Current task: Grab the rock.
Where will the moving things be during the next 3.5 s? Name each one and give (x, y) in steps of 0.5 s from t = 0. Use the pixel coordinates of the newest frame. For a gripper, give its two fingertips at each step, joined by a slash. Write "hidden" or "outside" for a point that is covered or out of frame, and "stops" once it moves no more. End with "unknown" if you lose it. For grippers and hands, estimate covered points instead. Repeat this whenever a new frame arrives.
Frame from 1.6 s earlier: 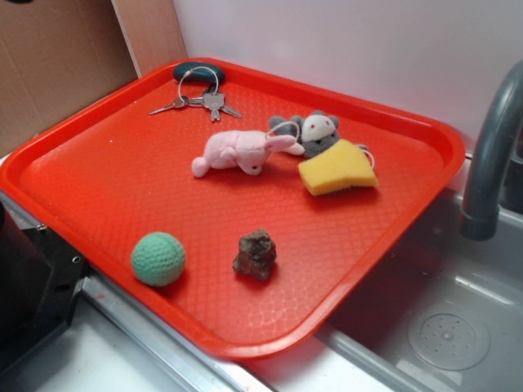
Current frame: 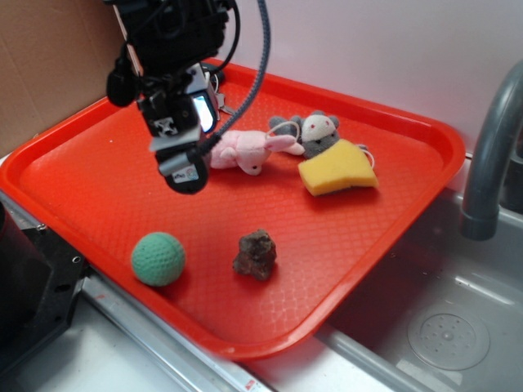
brown rock: (255, 255) (255, 255) (255, 255) hidden hidden hidden hidden (49, 35)
robot's right gripper: (220, 145)/(214, 186) (230, 213)/(220, 266) (255, 244)/(238, 300) (288, 243)/(276, 284) (274, 225)/(262, 262) (126, 160)/(129, 191) (49, 121)/(68, 140) (60, 47)/(82, 62)

